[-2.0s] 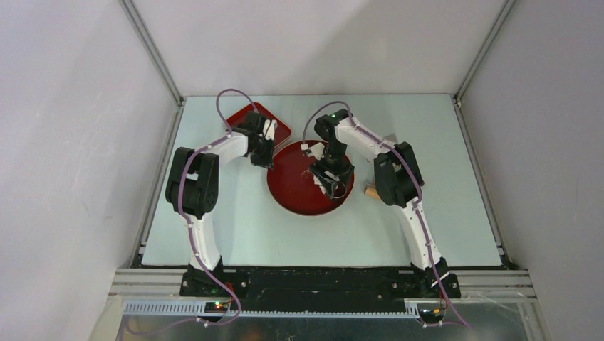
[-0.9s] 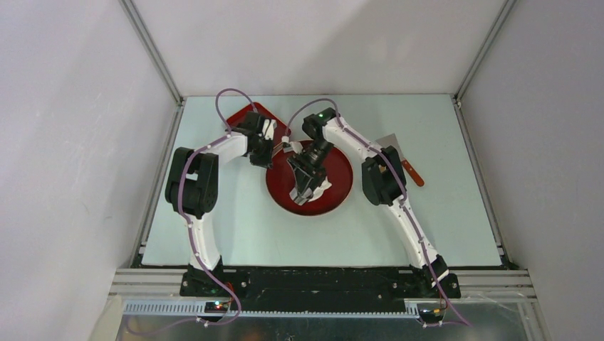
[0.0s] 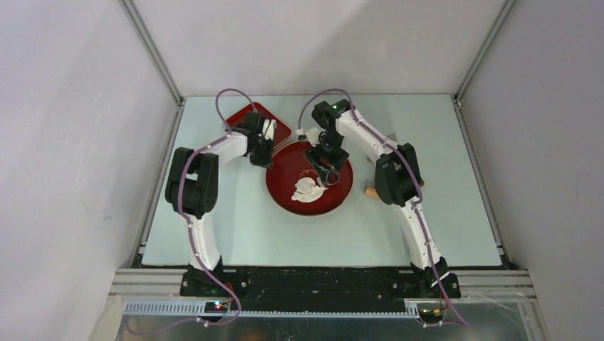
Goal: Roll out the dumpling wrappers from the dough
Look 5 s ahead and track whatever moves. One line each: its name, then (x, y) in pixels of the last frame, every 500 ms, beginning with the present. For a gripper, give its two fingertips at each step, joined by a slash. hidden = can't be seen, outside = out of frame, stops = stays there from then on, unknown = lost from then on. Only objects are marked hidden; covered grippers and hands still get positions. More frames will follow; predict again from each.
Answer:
white dough: (308, 189) (308, 189) (307, 190) (307, 190) (307, 190) (307, 190) (307, 190) (307, 190) (308, 184) (311, 177) (312, 176)
metal ring cutter: (330, 176) (326, 179) (326, 185) (327, 191) (325, 187) (324, 188) (325, 190) (321, 192) (320, 185) (320, 168) (316, 152)
right gripper: (324, 181)/(337, 172) (319, 184)/(332, 176) (320, 189)/(333, 181) (321, 195)/(334, 186) (318, 192)/(331, 183) (318, 192)/(331, 183) (319, 195)/(331, 186) (316, 197)/(327, 189) (315, 190)/(326, 183) (316, 173)/(326, 165) (312, 158)/(323, 150)

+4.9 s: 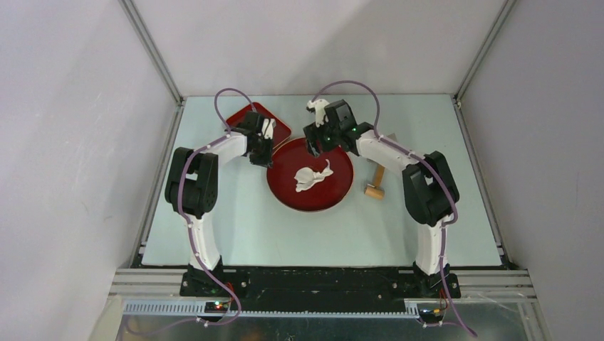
metal ring cutter: (316, 148) (316, 163) (319, 172) (323, 177) (327, 176) (331, 168) (327, 160) (316, 168) stops
right gripper: (312, 154)/(323, 146) (311, 168)/(323, 159) (314, 177)/(326, 169) (316, 181)/(329, 174) (321, 181)/(334, 173) (325, 174)/(338, 165) (322, 164)/(334, 156) (310, 172)/(323, 164) stops

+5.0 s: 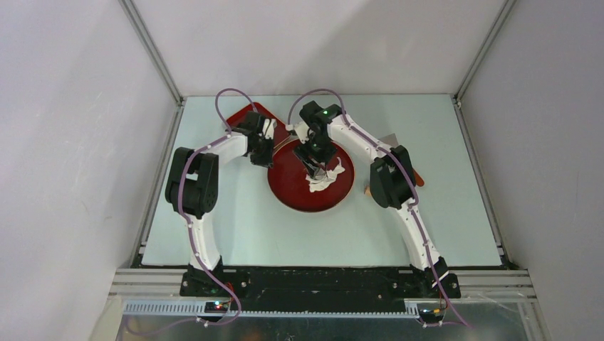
metal ring cutter: (318, 171) (318, 171) (318, 171) (318, 171) (318, 171) (317, 172) (315, 173) (310, 173) (303, 173) (296, 173) (295, 174)
right gripper: (311, 176)/(325, 168) (311, 176)/(325, 168) (311, 176)/(325, 168) (311, 176)/(325, 168) (311, 176)/(325, 168) (311, 176)/(324, 168) (308, 177)/(321, 169) (303, 177)/(316, 170) (296, 176)/(309, 171) (289, 175)/(303, 171) (288, 176)/(301, 172)

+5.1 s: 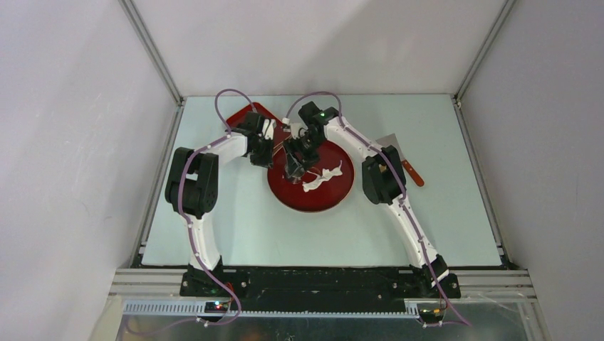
white dough: (322, 177) (322, 177) (322, 177) (322, 177) (321, 175) (317, 172) (315, 170) (312, 174) (311, 172) (306, 169) (299, 163)
metal ring cutter: (294, 174) (308, 160) (313, 164) (319, 168) (315, 163) (309, 149) (310, 145) (326, 177) (325, 172) (320, 166) (317, 160)
right gripper: (288, 176)/(301, 172) (301, 164)/(314, 157) (307, 169)/(320, 161) (312, 173)/(325, 165) (308, 168)/(321, 160) (303, 154)/(316, 145) (304, 149)/(316, 141) (321, 182)/(333, 173) (319, 177)/(331, 168) (314, 172)/(327, 162) (312, 166)/(324, 157)

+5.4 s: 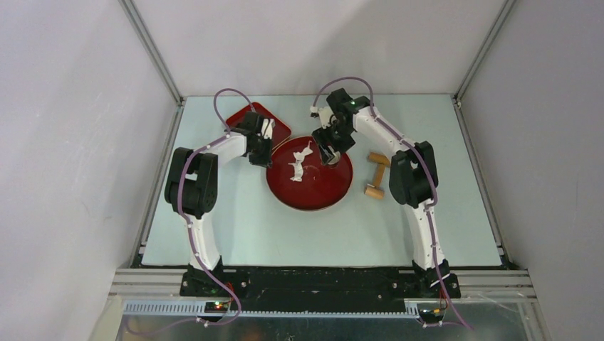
metal scraper with wooden handle: (399, 157) (399, 157) (399, 157) (399, 157) (399, 157) (409, 152) (399, 135) (341, 142) (343, 146) (346, 144) (347, 138)
left gripper: (269, 167)/(265, 167) (269, 167)/(265, 167) (269, 167)/(265, 167) (269, 167)/(265, 167) (280, 159)/(263, 158) (283, 145)/(266, 146) (297, 119)/(280, 122) (320, 128)/(307, 130) (330, 137)/(324, 140) (332, 134)/(329, 137) (331, 127)/(328, 130)
right gripper: (326, 162)/(338, 153) (323, 167)/(336, 157) (335, 157)/(355, 148) (402, 173)/(426, 167) (410, 179)/(431, 175) (416, 175)/(424, 172) (411, 162)/(420, 158) (368, 172)/(375, 166) (366, 179)/(378, 178) (373, 162)/(386, 156) (373, 151)/(383, 149)

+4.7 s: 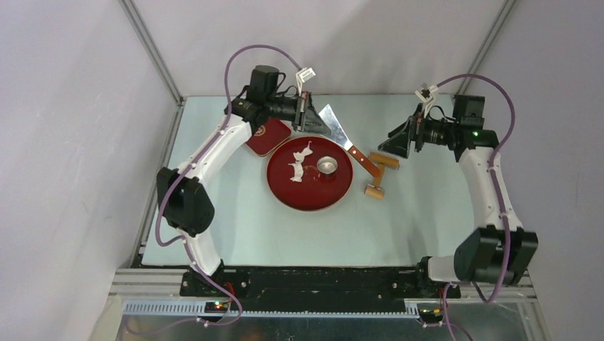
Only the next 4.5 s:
metal scraper with wooden handle: (346, 141) (347, 136) (344, 140) (339, 140) (337, 134) (339, 131) (342, 136) (340, 137) (332, 153) (333, 165)
left gripper: (331, 130)/(328, 133) (330, 125)/(328, 128) (330, 127)/(328, 130) (328, 126)/(326, 129) (324, 126)/(322, 129) (324, 136)/(322, 138) (327, 145)/(325, 147) (330, 145)/(328, 148) (324, 137)/(318, 142) (326, 168)/(317, 173)
right gripper: (378, 147)/(389, 136) (371, 154)/(379, 158) (362, 160)/(368, 168) (354, 168)/(361, 175) (357, 164)/(363, 169) (368, 147)/(370, 153) (370, 139)/(371, 144) (368, 138)/(369, 142) (361, 148)/(362, 153) (357, 156)/(361, 161)

